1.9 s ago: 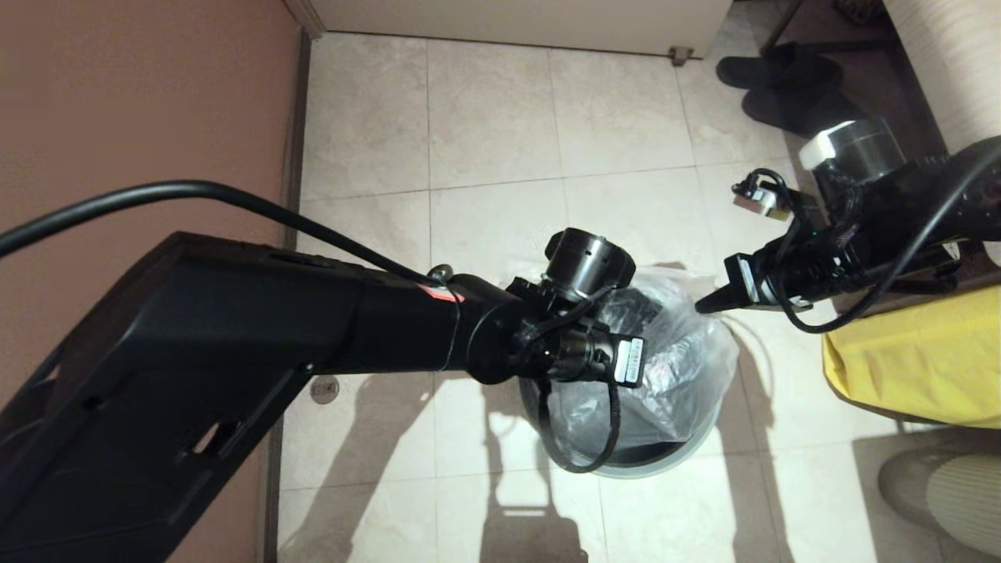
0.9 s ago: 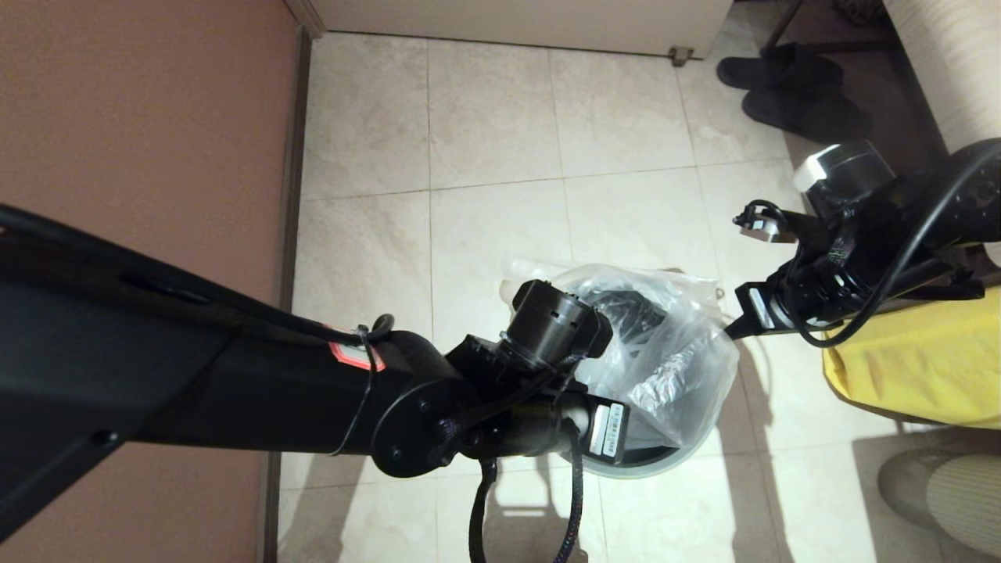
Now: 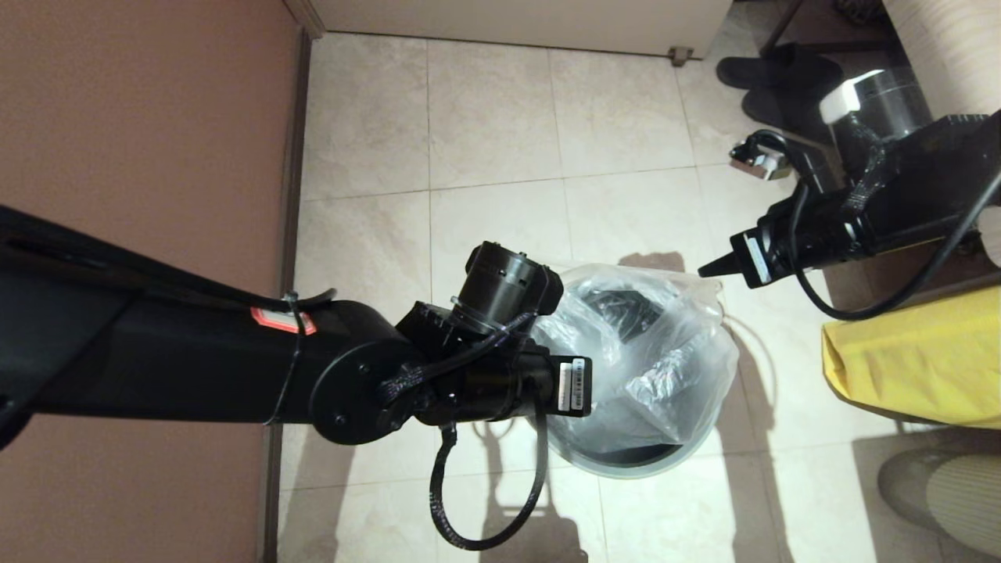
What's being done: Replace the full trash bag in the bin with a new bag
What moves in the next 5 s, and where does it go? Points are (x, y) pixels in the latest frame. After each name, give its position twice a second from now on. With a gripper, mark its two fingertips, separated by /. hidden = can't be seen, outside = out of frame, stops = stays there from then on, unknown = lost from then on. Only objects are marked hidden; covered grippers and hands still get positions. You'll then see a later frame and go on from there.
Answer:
clear plastic trash bag: (627, 355) (626, 355) (626, 355) (626, 355) (626, 355) (626, 355) (624, 354) (623, 350) (652, 367) (657, 375) (616, 350)
round gray trash bin: (621, 374) (621, 374) (621, 374) (621, 374) (621, 374) (621, 374) (621, 374) (623, 372) (649, 392) (647, 398) (596, 366)
robot's left gripper: (572, 381)/(573, 381) (509, 415)/(511, 415) (430, 463)/(431, 463) (402, 467)/(403, 467) (399, 472)/(400, 472) (400, 473)/(402, 473) (409, 465)/(410, 465) (402, 470)/(404, 470) (396, 461)/(397, 462) (394, 457)/(395, 457) (415, 391)/(416, 391)
robot's right gripper: (704, 270)/(706, 269) (653, 254)/(654, 253) (628, 269)/(646, 241) (618, 281)/(642, 233) (630, 306)/(653, 248) (627, 314)/(639, 247) (612, 298)/(611, 232) (614, 284)/(612, 262) (639, 300)/(637, 290) (655, 311)/(657, 302) (647, 310)/(653, 305)

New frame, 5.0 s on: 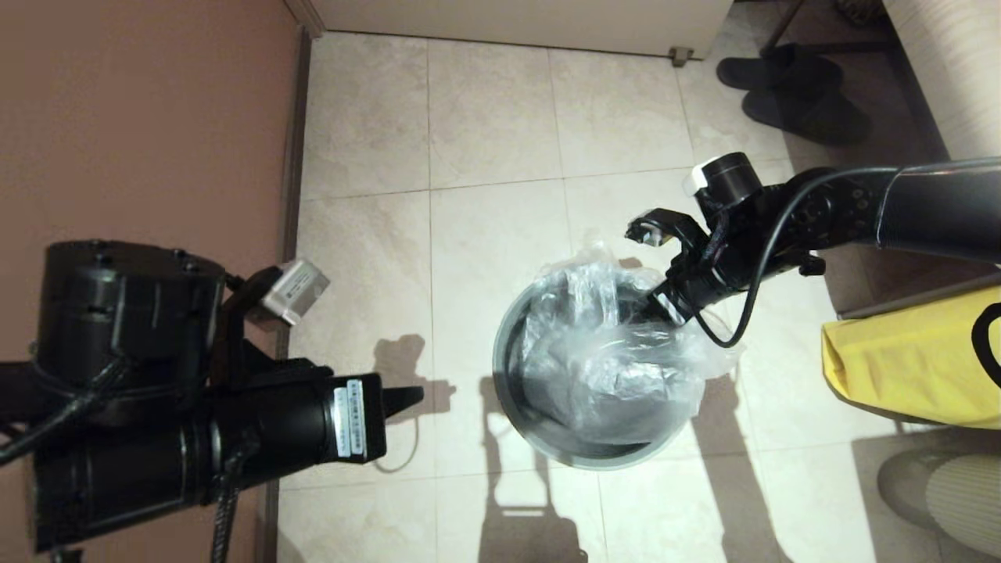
clear plastic trash bag: (616, 350) (614, 354) (612, 368) (602, 389) (594, 397) (595, 395) (591, 395) (578, 394) (574, 374) (568, 378) (525, 388)
round gray trash bin: (596, 366) (588, 370) (579, 380) (571, 396) (565, 406) (564, 408) (566, 407) (573, 402) (569, 378) (563, 383) (521, 395)
robot's left gripper: (415, 391)/(416, 391) (502, 255)/(504, 254) (576, 229)/(599, 225) (567, 299)/(629, 286) (556, 344)/(630, 334) (532, 388)/(611, 385) (535, 406)/(576, 408) (521, 448)/(523, 448) outside (449, 522)/(451, 522) (403, 367)/(404, 367)
robot's right gripper: (647, 310)/(653, 305) (647, 315)/(654, 312) (647, 344)/(654, 340) (637, 355)/(644, 351) (630, 362)/(637, 359) (630, 363)/(637, 360) (632, 363)/(639, 359) (638, 360)/(644, 356) (634, 346)/(641, 343) (629, 350)/(637, 347) (596, 360)/(603, 357)

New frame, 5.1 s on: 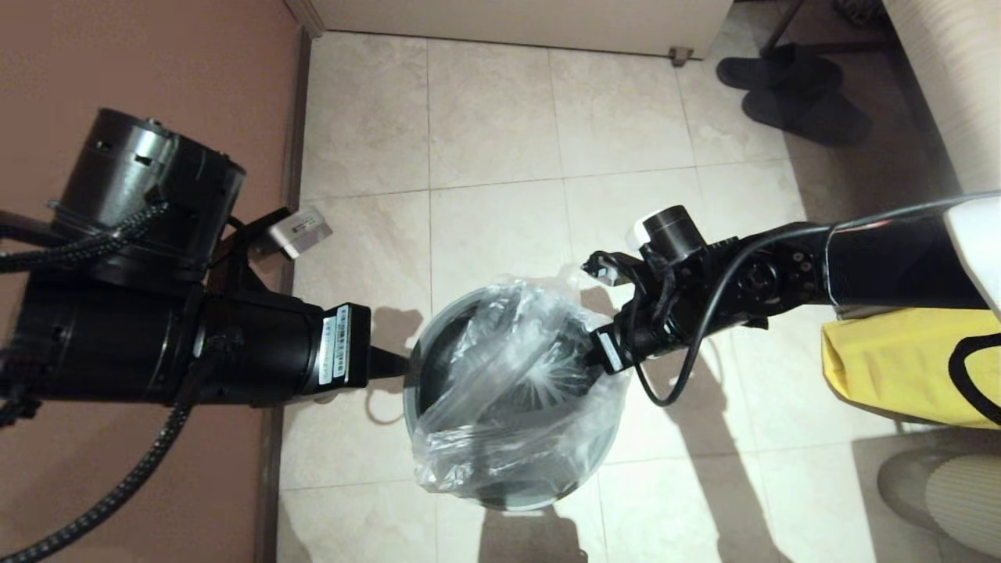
clear plastic trash bag: (519, 389) (510, 386) (501, 382) (493, 378) (493, 378) (493, 378) (495, 378) (496, 377) (498, 374) (499, 368) (499, 360)
round gray trash bin: (515, 397) (504, 392) (493, 387) (483, 382) (483, 382) (483, 382) (483, 382) (484, 382) (487, 378) (490, 373) (492, 365)
robot's left gripper: (403, 367)/(404, 366) (407, 378)/(409, 377) (415, 382)/(417, 382) (423, 373)/(428, 372) (406, 389)/(457, 384) (396, 398)/(466, 393) (394, 418)/(473, 419) (366, 451)/(452, 462) (379, 428)/(465, 430) (411, 363)/(491, 370) (422, 360)/(496, 364)
robot's right gripper: (587, 359)/(594, 356) (554, 348)/(561, 345) (551, 336)/(558, 331) (546, 324)/(553, 320) (547, 324)/(554, 320) (546, 324)/(553, 320) (547, 324)/(554, 320) (548, 323)/(555, 319) (548, 322)/(555, 318) (551, 319)/(558, 315) (558, 314)/(565, 310)

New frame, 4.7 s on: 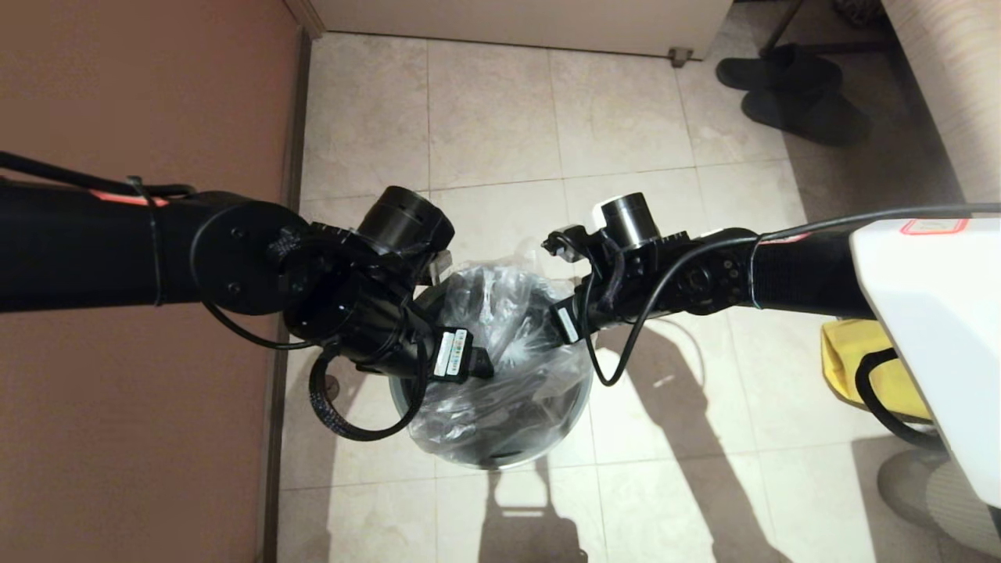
clear plastic trash bag: (499, 366) (499, 358) (496, 360) (495, 360) (493, 359) (486, 353) (479, 356) (476, 371) stops
robot's left gripper: (409, 362)/(487, 375) (426, 351)/(498, 351) (425, 365)/(490, 373) (449, 376)/(490, 386) (447, 373)/(449, 374) (375, 380)/(377, 380) (336, 416)/(337, 416) (364, 455)/(366, 455) (351, 476)/(398, 481) (336, 474)/(402, 481) (321, 482)/(395, 487)
robot's right gripper: (556, 317)/(564, 314) (557, 312)/(565, 308) (554, 313)/(561, 310) (554, 313)/(561, 310) (554, 314)/(561, 311) (556, 310)/(564, 307) (553, 317)/(561, 314) (545, 321)/(553, 318) (526, 320)/(563, 307) (521, 307)/(574, 293) (504, 313)/(567, 304)

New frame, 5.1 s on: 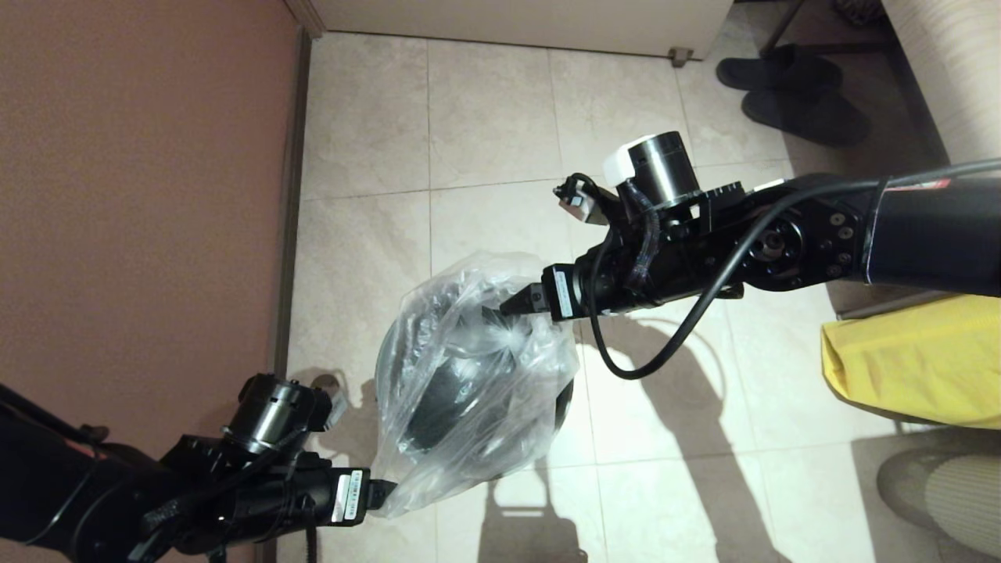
clear plastic trash bag: (474, 377) (475, 375) (476, 373) (476, 373) (474, 375) (472, 375) (471, 375) (470, 376) (465, 376) (457, 375) (450, 371)
robot's left gripper: (318, 485)/(393, 488) (314, 501)/(390, 505) (313, 504)/(390, 507) (300, 494)/(379, 493) (292, 440)/(373, 436) (295, 397)/(351, 393) (359, 388)/(360, 387) (434, 382)/(435, 382) (449, 356)/(450, 356) (420, 320)/(421, 319) (408, 313)/(409, 312)
robot's right gripper: (501, 308)/(566, 302) (511, 277)/(576, 286) (540, 243)/(598, 272) (572, 209)/(626, 256) (542, 262)/(593, 277) (517, 284)/(519, 284) (490, 295)/(492, 294) (502, 325)/(503, 325) (527, 349)/(528, 348) (544, 379)/(546, 379) (538, 413)/(539, 413)

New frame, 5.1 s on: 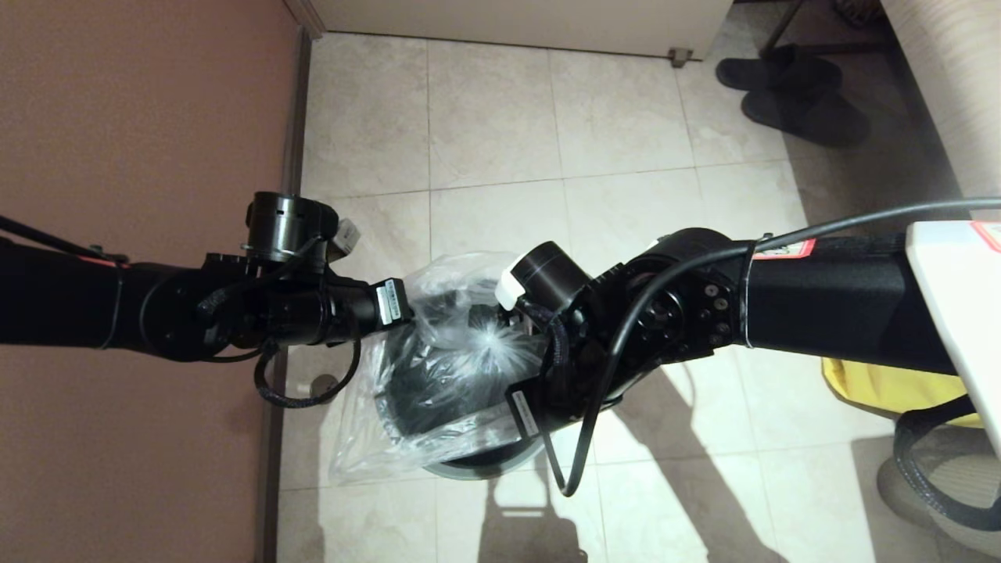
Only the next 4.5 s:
clear plastic trash bag: (449, 371) (446, 366) (454, 368) (455, 369) (458, 367) (458, 366) (458, 360) stops
robot's left gripper: (406, 314)/(407, 313) (399, 316)/(400, 316) (399, 312)/(400, 311) (395, 316)/(396, 316) (395, 299)/(396, 299) (388, 285)/(389, 285) (387, 287)/(388, 286) (396, 289)/(397, 289) (400, 291)/(400, 290) (401, 301)/(402, 300)
robot's right gripper: (537, 417)/(539, 416) (544, 423)/(546, 422) (549, 434)/(551, 433) (552, 430)/(554, 430) (503, 375)/(505, 375) (472, 324)/(474, 324) (492, 288)/(494, 288) (494, 276)/(495, 276) (514, 277)/(515, 277) (531, 275)/(532, 275)

